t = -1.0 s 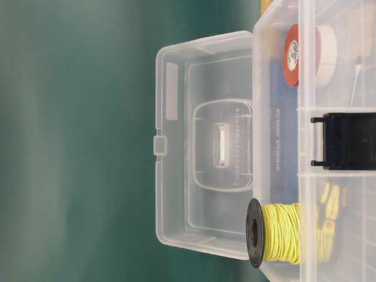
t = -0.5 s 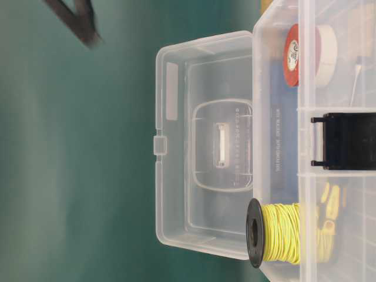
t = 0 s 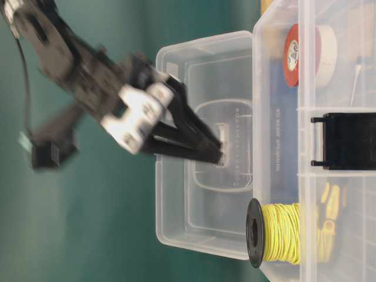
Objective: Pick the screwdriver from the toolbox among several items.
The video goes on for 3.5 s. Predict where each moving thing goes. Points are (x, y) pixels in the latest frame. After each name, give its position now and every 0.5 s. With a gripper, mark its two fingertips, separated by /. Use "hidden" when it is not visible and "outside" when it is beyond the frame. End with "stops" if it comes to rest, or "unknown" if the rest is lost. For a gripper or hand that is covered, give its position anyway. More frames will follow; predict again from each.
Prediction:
yellow and black screwdriver: (341, 159) (330, 156) (319, 154) (307, 148) (293, 136) hidden hidden hidden
black robot gripper: (220, 162)/(222, 146) (252, 181)/(254, 166) (284, 201)/(287, 187) (296, 212)/(296, 194) (279, 211)/(275, 183) outside outside (193, 204)/(187, 176)

